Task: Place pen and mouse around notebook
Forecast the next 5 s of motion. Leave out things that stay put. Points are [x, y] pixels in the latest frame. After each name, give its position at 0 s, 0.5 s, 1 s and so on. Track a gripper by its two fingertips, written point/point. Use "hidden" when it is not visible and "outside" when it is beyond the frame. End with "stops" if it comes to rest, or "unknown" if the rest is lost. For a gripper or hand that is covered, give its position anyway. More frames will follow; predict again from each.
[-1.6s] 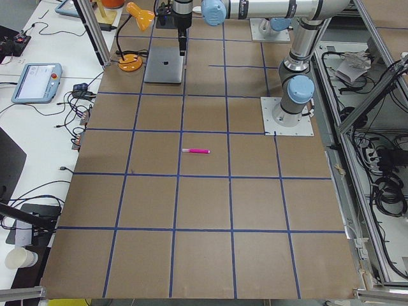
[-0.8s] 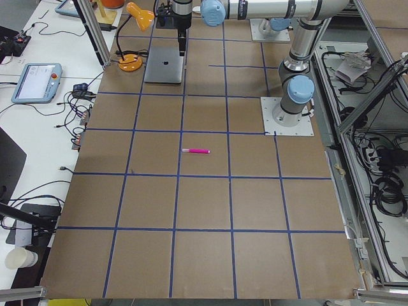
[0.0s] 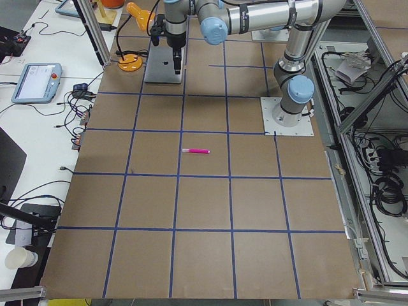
pink pen: [196, 151] [196, 151] [196, 151] [196, 151] [196, 151] [194, 141] [190, 121] [186, 101] [186, 80] [194, 59] [196, 61]
white computer mouse: hidden hidden [200, 10] [200, 10] [200, 10] [200, 10] [200, 10] [200, 10] [200, 9] [198, 6] [189, 11]
robot's left gripper: [178, 73]/[178, 59] [172, 115]/[174, 100] [180, 152]/[184, 137] [185, 156]/[189, 142] [188, 152]/[189, 148] [188, 151]/[188, 148] [186, 146]/[186, 143] [181, 115]/[180, 113] [178, 78]/[176, 76] [194, 66]/[192, 65] [201, 70]/[198, 70]
robot's right gripper: outside outside outside outside outside [187, 5]/outside [197, 13]/[198, 6] [200, 14]/[201, 6] [199, 14]/[200, 6] [196, 10]/[196, 4] [180, 2]/outside

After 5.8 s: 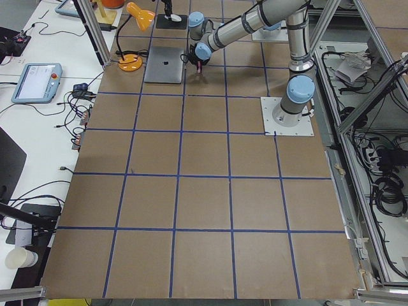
robot's left gripper: [201, 70]/[198, 70] [205, 69]/[193, 68] [202, 64]/[189, 58] [198, 56]/[192, 45] [196, 52]/[197, 39] stops
robot's right gripper: [171, 21]/[172, 17] [171, 23]/[172, 16] [168, 12]/[169, 4] [178, 3]/outside outside outside outside stops

